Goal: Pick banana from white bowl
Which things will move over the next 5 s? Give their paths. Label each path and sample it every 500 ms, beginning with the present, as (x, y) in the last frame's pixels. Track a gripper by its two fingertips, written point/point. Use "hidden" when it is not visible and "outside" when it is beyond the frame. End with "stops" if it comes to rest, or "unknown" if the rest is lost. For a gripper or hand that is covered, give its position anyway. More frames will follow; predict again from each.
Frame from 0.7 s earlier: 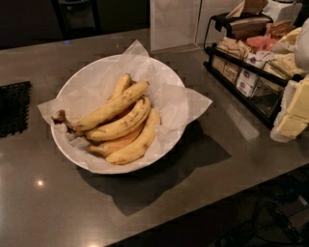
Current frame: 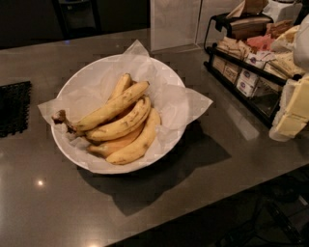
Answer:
robot gripper: (279, 138)/(272, 47) (250, 127)/(228, 37) (217, 119)/(181, 36) (188, 119)/(143, 45) (168, 120)/(119, 50) (155, 123)/(107, 55) (149, 127)/(105, 60) (143, 128)/(101, 63) (137, 126)/(101, 71) (129, 121)/(105, 85) (120, 111)/(111, 98)

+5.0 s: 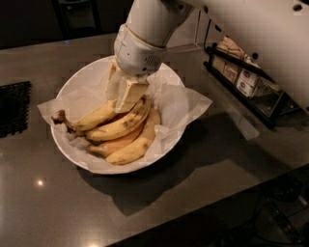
yellow banana with dark stem: (110, 109) (110, 109) (110, 109) (110, 109) (110, 109) (110, 109) (110, 110) (110, 110) (110, 110) (109, 110) (103, 103)
robot gripper: (120, 111)/(111, 98) (125, 118)/(107, 91) (125, 119)/(105, 89) (123, 117)/(106, 89) (121, 116)/(106, 90) (120, 117)/(106, 91) (119, 119)/(105, 92) (118, 117)/(107, 97) (117, 117)/(108, 99) (118, 116)/(109, 98) (116, 109)/(106, 89)

